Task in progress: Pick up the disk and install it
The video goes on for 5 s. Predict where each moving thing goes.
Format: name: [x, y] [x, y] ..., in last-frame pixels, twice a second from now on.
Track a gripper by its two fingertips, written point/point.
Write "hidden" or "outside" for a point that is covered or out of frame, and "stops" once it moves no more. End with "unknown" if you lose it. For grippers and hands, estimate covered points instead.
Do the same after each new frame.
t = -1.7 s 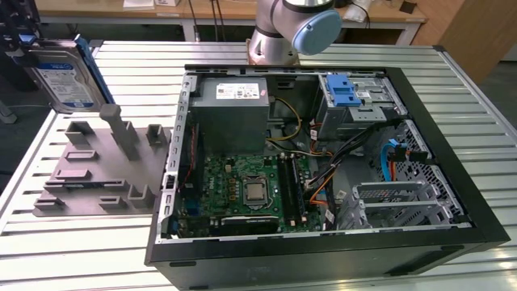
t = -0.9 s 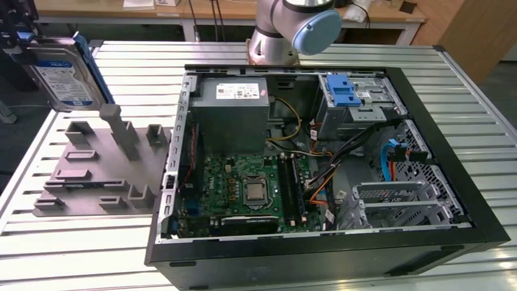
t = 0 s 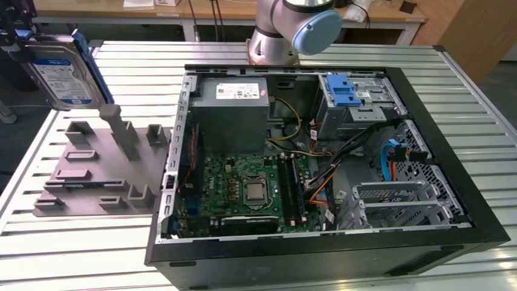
hard disk in blue caddy: [66, 73] [65, 72] [65, 71] [64, 70] [64, 68] [62, 67] [61, 66] [60, 64] [60, 63] stops
gripper: [38, 50]/[30, 60] [38, 49]/[29, 59] [37, 48]/[28, 57] [36, 46]/[28, 56] [35, 45]/[27, 55] [34, 43]/[26, 53] [33, 42]/[24, 51] [32, 40]/[23, 50] [31, 38]/[22, 48] stops

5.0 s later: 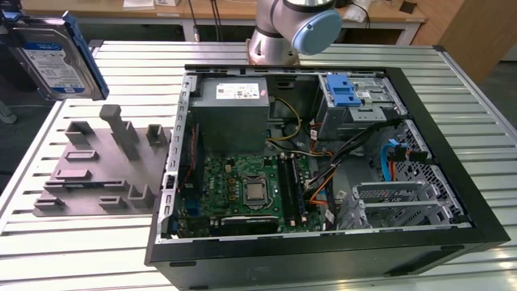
hard disk in blue caddy: [58, 60] [57, 58] [56, 56] [55, 54] [54, 52] [53, 50] [53, 48] [51, 45] [50, 43] [48, 40] [47, 38]
gripper: [29, 35]/[20, 45] [27, 33]/[18, 42] [26, 30]/[17, 40] [24, 28]/[15, 38] [23, 27]/[14, 36] [22, 25]/[13, 34] [20, 22]/[11, 32] [19, 19]/[9, 29] [17, 16]/[7, 26] [15, 13]/[4, 23] [12, 10]/[2, 19]

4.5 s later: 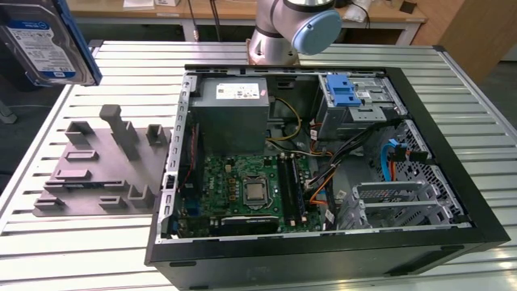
hard disk in blue caddy: [48, 40] [47, 38] [46, 35] [44, 32] [42, 30] [41, 27] [39, 23] stops
gripper: [15, 13]/[4, 23] [12, 10]/[2, 19] [10, 7]/outside [8, 4]/outside [6, 1]/outside outside outside outside outside stops

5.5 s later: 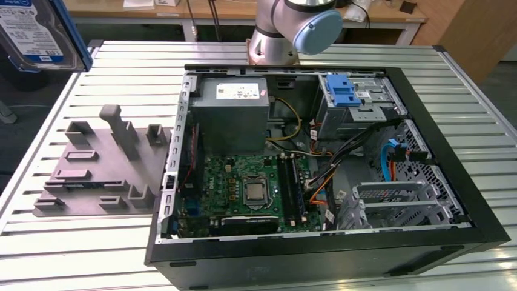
hard disk in blue caddy: [36, 21] [37, 22] [39, 24] [41, 25] [42, 26] [45, 27] [47, 29] [49, 30] [51, 31] stops
gripper: outside outside outside outside outside outside outside outside outside/[0, 9] stops

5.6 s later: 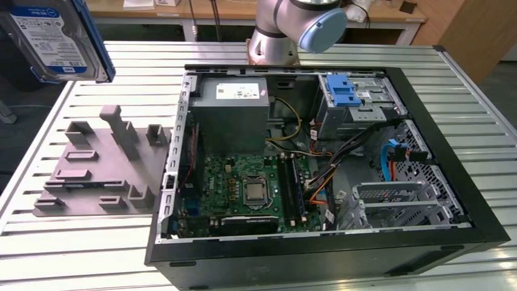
hard disk in blue caddy: [57, 32] [60, 33] [62, 34] [63, 36] [62, 40] [63, 44] [74, 45] [86, 46] [102, 47] [118, 47] [134, 47]
gripper: outside/[9, 9] [24, 0]/[13, 10] [25, 1]/[14, 11] [26, 3]/[15, 14] [23, 7]/[12, 18] [23, 11]/[12, 22] [34, 12]/[23, 24] [49, 14]/[39, 25] [69, 14]/[59, 26] [88, 15]/[80, 26] [107, 16]/[100, 27]

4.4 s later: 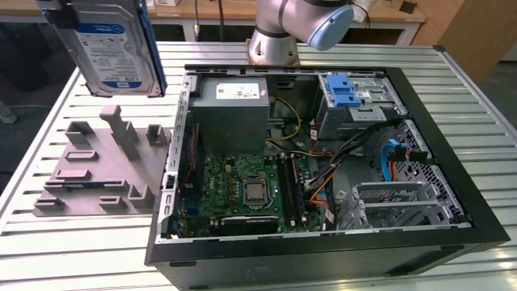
hard disk in blue caddy: [115, 47] [131, 47] [147, 48] [164, 48] [180, 48] [198, 49] [217, 49] [230, 51] [240, 53] [250, 55] [263, 56]
gripper: [84, 15]/[76, 26] [103, 16]/[96, 27] [122, 16]/[116, 27] [141, 17]/[135, 28] [159, 18]/[155, 29] [177, 19]/[173, 29] [195, 19]/[192, 30] [212, 20]/[211, 31] [222, 23]/[221, 34] [227, 27]/[226, 38] [242, 29]/[242, 40]

